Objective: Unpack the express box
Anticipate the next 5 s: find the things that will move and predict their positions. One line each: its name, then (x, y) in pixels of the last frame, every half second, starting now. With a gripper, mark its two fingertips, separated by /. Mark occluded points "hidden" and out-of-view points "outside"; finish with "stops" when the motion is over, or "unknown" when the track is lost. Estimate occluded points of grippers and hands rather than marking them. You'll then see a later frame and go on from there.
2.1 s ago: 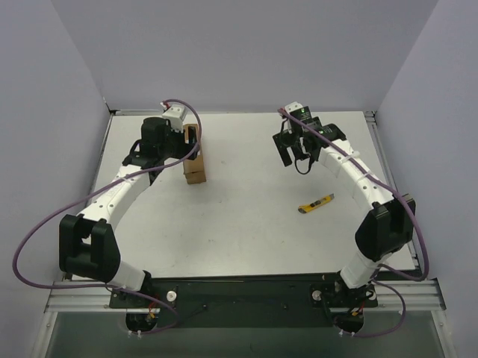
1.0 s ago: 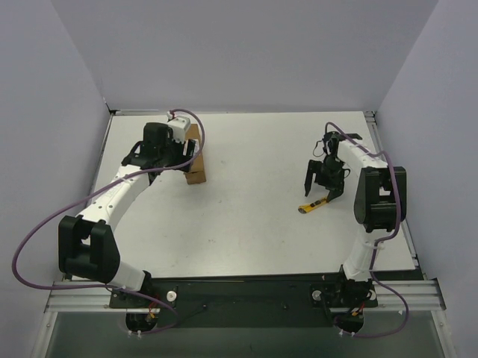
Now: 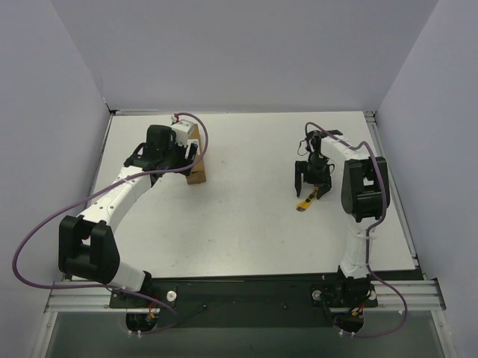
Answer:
yellow utility knife: (310, 197) (298, 198) (296, 198) (296, 198) (292, 195) (269, 175) (253, 162) (246, 156) (245, 153) (240, 147) (241, 145)
robot's left gripper: (175, 159)/(193, 166) (173, 161)/(191, 168) (173, 160)/(190, 169) (175, 159)/(192, 168) (176, 157)/(193, 166) (216, 140)/(229, 151) (232, 148)/(241, 153) (238, 152)/(242, 154) (239, 151)/(239, 151) (233, 143)/(233, 143) (235, 137)/(235, 137)
robot's right gripper: (298, 196)/(317, 198) (279, 196)/(296, 192) (305, 197)/(314, 187) (302, 200)/(305, 187) (302, 199)/(302, 195) (271, 174)/(272, 169) (257, 170)/(258, 164) (251, 163)/(253, 157) (250, 162)/(254, 151) (264, 136)/(275, 129) (253, 147)/(259, 143)

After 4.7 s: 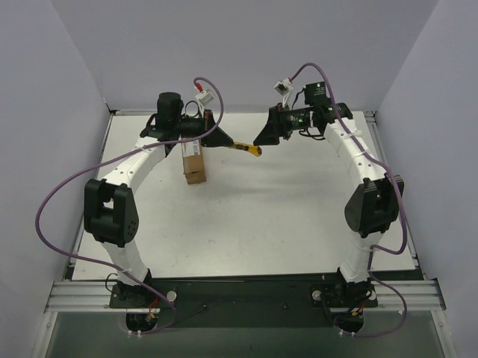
yellow utility knife: (240, 147) (242, 144) (245, 145) (247, 150) (249, 151) (250, 151) (252, 131) (253, 111) (253, 103) (251, 104) (255, 112)
robot's left gripper: (233, 142)/(233, 142) (236, 135)/(236, 135) (212, 145)/(219, 158) (226, 151)/(230, 167) (237, 155)/(238, 160) (239, 150)/(241, 157) (242, 146)/(242, 146) (254, 124)/(254, 124) (247, 114)/(247, 114) (248, 122)/(249, 122) (250, 127)/(250, 127)
robot's right gripper: (254, 143)/(261, 138) (255, 148)/(256, 147) (267, 163)/(268, 160) (264, 164)/(264, 160) (261, 154)/(262, 150) (262, 154)/(263, 150) (260, 136)/(265, 128) (265, 114)/(269, 114) (271, 110)/(276, 109) (256, 120)/(261, 115) (252, 118)/(254, 115)

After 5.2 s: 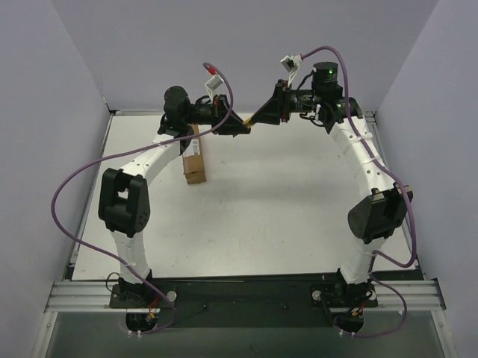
yellow utility knife: (256, 115) (257, 120) (257, 123) (257, 124) (258, 122) (271, 110) (263, 111) (262, 115) (262, 127) stops
robot's left gripper: (251, 130)/(251, 130) (251, 132)/(251, 132) (251, 135)/(251, 136) (250, 137)/(250, 137) (246, 123)/(248, 130) (223, 111)/(234, 130) (243, 119)/(255, 141) (241, 120)/(250, 138) (237, 106)/(249, 127) (252, 123)/(258, 141) (254, 129)/(256, 136)
robot's right gripper: (251, 119)/(253, 116) (250, 122)/(252, 119) (251, 127)/(252, 124) (251, 130)/(252, 127) (253, 126)/(255, 123) (263, 110)/(267, 108) (256, 111)/(260, 109) (258, 113)/(262, 111) (255, 129)/(259, 127) (252, 131)/(255, 129) (252, 130)/(255, 128)

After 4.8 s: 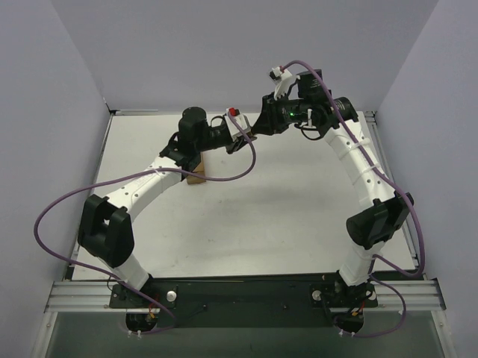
yellow utility knife: (261, 128) (261, 127) (261, 129) (261, 129) (261, 129) (261, 129) (264, 128) (275, 127) (285, 126) stops
robot's left gripper: (254, 129)/(256, 136) (254, 131)/(256, 137) (255, 134)/(257, 139) (255, 133)/(257, 138) (256, 134)/(258, 139) (257, 133)/(259, 139) (242, 130)/(246, 139) (187, 125)/(187, 125) (180, 144)/(180, 144) (214, 162)/(214, 162) (204, 124)/(212, 129)
robot's right gripper: (251, 131)/(255, 129) (250, 127)/(259, 124) (247, 131)/(255, 127) (249, 131)/(254, 129) (249, 131)/(254, 129) (250, 132)/(253, 131) (260, 126)/(263, 124) (276, 123)/(280, 122) (278, 128)/(282, 127) stops

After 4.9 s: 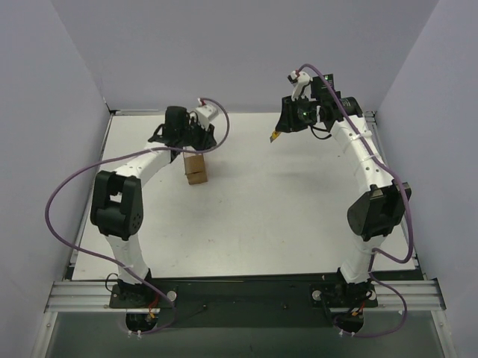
brown cardboard box: (194, 155) (194, 156) (196, 163) (200, 179) (203, 183) (211, 182) (220, 182) (225, 184) (229, 188) (232, 192) (233, 192)
yellow utility knife: (284, 127) (284, 131) (284, 134) (284, 136) (283, 138) (278, 137) (272, 135) (261, 137) (246, 143) (230, 148) (222, 160)
robot's left gripper: (211, 139)/(216, 143) (179, 116)/(190, 120) (183, 126)/(189, 128) (184, 138)/(186, 138) (184, 186)/(184, 186) (225, 184)/(225, 184) (203, 153)/(206, 155) (210, 160)/(214, 160) (211, 159)/(215, 159) (211, 160)/(216, 161) (214, 166)/(219, 166)
robot's right gripper: (277, 129)/(281, 128) (277, 131)/(281, 130) (278, 137)/(282, 136) (279, 140)/(283, 139) (277, 141)/(281, 140) (277, 142)/(281, 140) (268, 139)/(272, 137) (266, 138)/(270, 135) (262, 147)/(266, 144) (229, 151)/(233, 148) (216, 166)/(220, 163)

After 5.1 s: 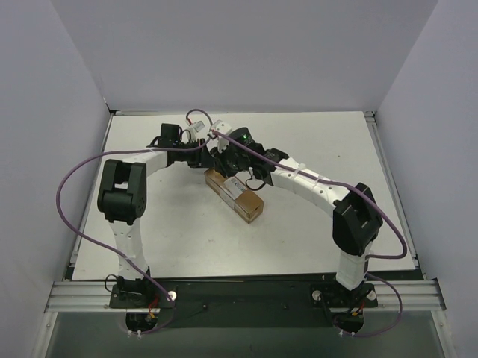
yellow utility knife: (223, 163) (222, 164) (223, 166) (221, 173) (221, 176) (221, 176) (222, 175) (222, 176) (223, 176) (223, 177) (230, 182)
robot's right gripper: (215, 169)/(219, 166) (213, 168)/(217, 165) (216, 170)/(220, 168) (213, 180)/(217, 177) (213, 183)/(216, 179) (212, 177)/(215, 173) (214, 178)/(217, 174) (215, 177)/(218, 174) (216, 180)/(219, 176) (217, 182)/(220, 178) (225, 189)/(228, 185)

